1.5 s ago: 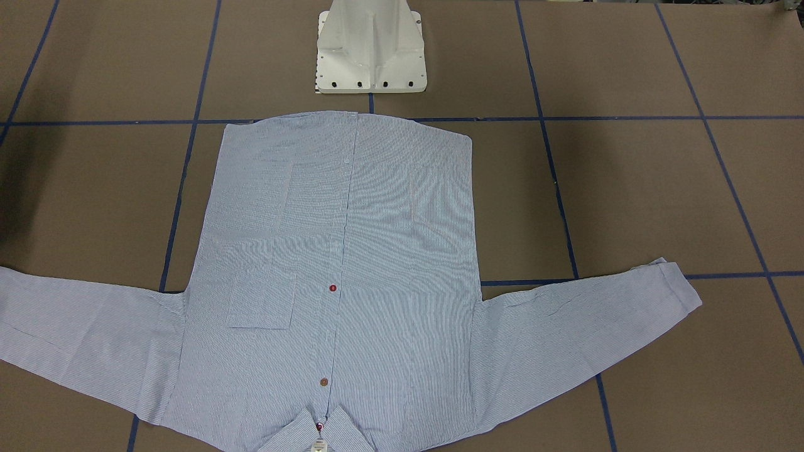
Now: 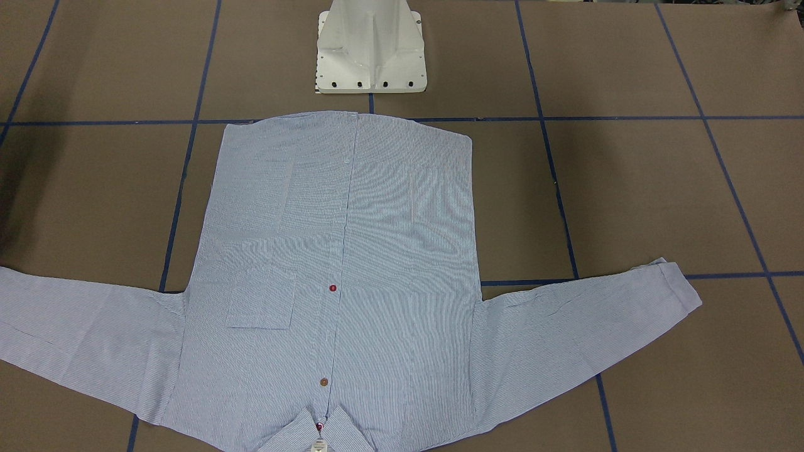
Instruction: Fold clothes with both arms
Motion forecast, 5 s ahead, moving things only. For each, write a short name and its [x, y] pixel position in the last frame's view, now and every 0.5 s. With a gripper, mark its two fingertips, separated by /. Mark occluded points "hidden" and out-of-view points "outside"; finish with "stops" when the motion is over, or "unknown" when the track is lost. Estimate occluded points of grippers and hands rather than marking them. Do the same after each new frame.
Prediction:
light blue striped shirt: [344, 303] [344, 303] [344, 303] [344, 303] [344, 303] [344, 303] [344, 303] [350, 301] [363, 297] [367, 297] [369, 296]
robot's right gripper: outside outside outside outside outside outside outside [54, 269]/[53, 269] [210, 266]/[209, 266] [312, 286]/[312, 286] [357, 290]/[356, 291]

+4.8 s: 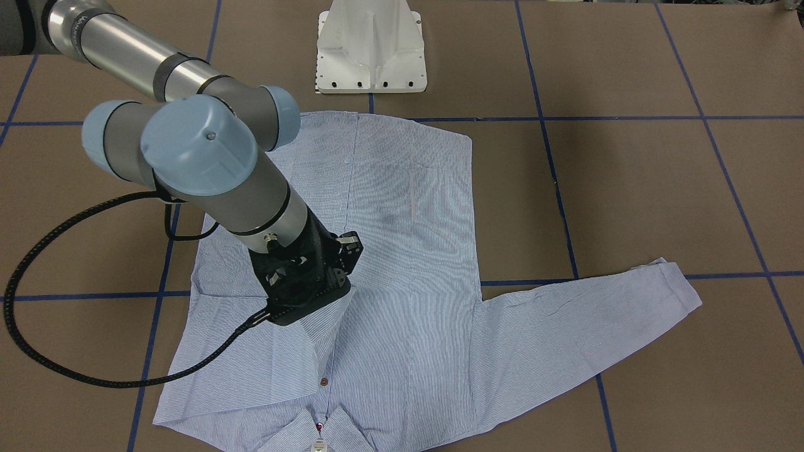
robot's left gripper: outside outside outside outside outside [779, 209]/[746, 213] [721, 230]/[692, 237] [700, 256]/[672, 265] [690, 268]/[665, 277] [684, 271]/[664, 278] [680, 273]/[666, 278]
robot's right gripper: [341, 289]/[341, 289] [386, 297]/[385, 298] [429, 288]/[400, 304] [446, 267]/[396, 288] [357, 245]/[300, 257] [224, 213]/[159, 226] [139, 189]/[73, 205] [117, 172]/[53, 187] stops

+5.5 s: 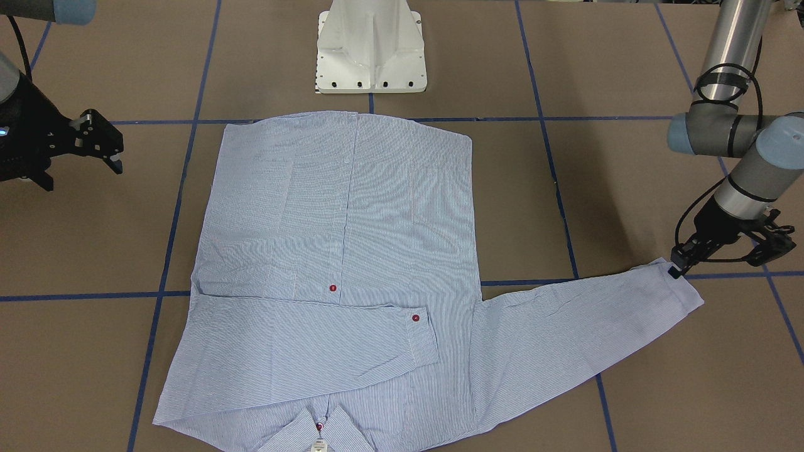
light blue striped shirt: [369, 296] [367, 296] [364, 295] [356, 293] [341, 289] [331, 286] stops
robot's left gripper: [675, 275]/[671, 276] [665, 271]/[664, 271] [626, 268]/[625, 268] [536, 269]/[535, 269] [402, 277]/[401, 277] [306, 257]/[305, 257] [288, 262]/[287, 262] [266, 232]/[265, 232] [260, 215]/[231, 217] [288, 209]/[240, 211] [380, 199]/[334, 198]
robot's right gripper: [119, 170]/[55, 186] [117, 169]/[54, 184] [98, 161]/[35, 173] [64, 159]/[3, 170] [51, 159]/outside [42, 163]/outside [41, 166]/outside [42, 168]/outside [43, 168]/outside [63, 170]/[6, 177] [154, 169]/[109, 174]

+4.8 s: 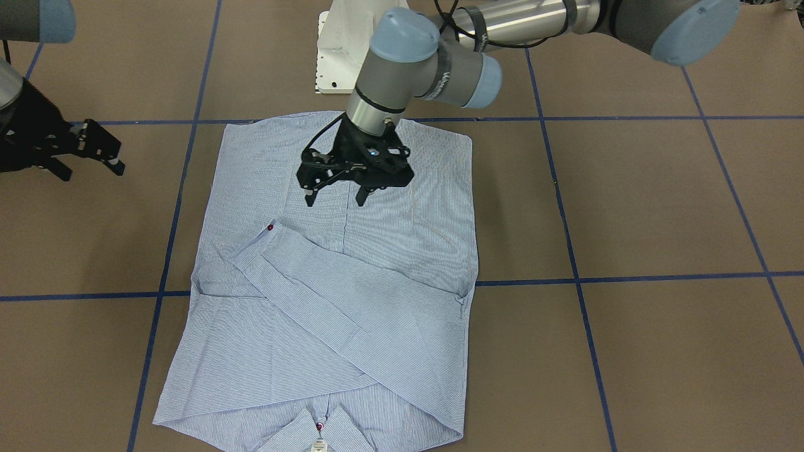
robot's left gripper: [344, 206]/[298, 206] [430, 187]/[384, 182] [457, 180]/[411, 175] [457, 180]/[411, 174] [457, 178]/[411, 172] [457, 177]/[411, 171] [457, 176]/[411, 170] [458, 176]/[412, 170] [458, 176]/[411, 170] [458, 176]/[411, 170] [468, 179]/[423, 175]
robot's right gripper: [120, 172]/[71, 177] [204, 161]/[161, 163] [242, 141]/[202, 142] [243, 134]/[204, 135] [246, 132]/[210, 133] [243, 133]/[218, 133] [243, 133]/[220, 133] [240, 134]/[221, 134] [240, 131]/[225, 131] [234, 131]/[233, 131] [237, 126]/[237, 126]

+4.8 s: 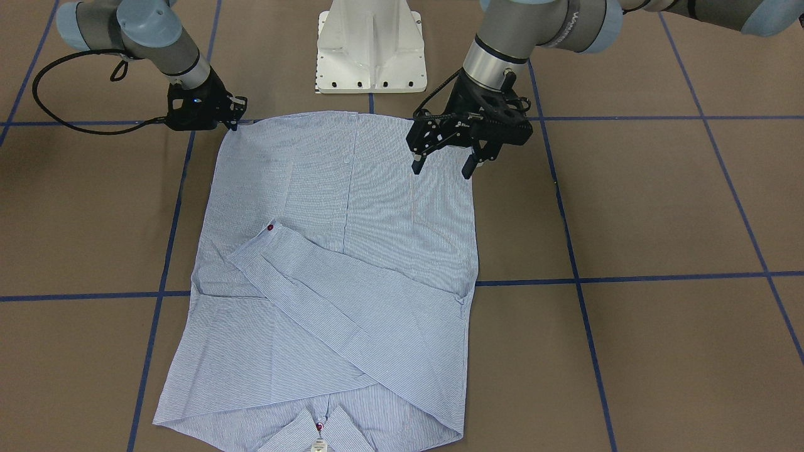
robot's left gripper: [460, 177]/[414, 171] [484, 177]/[441, 176] [486, 164]/[447, 165] [478, 155]/[440, 153] [479, 153]/[443, 151] [480, 155]/[446, 154] [478, 155]/[449, 155] [477, 155]/[453, 155] stops

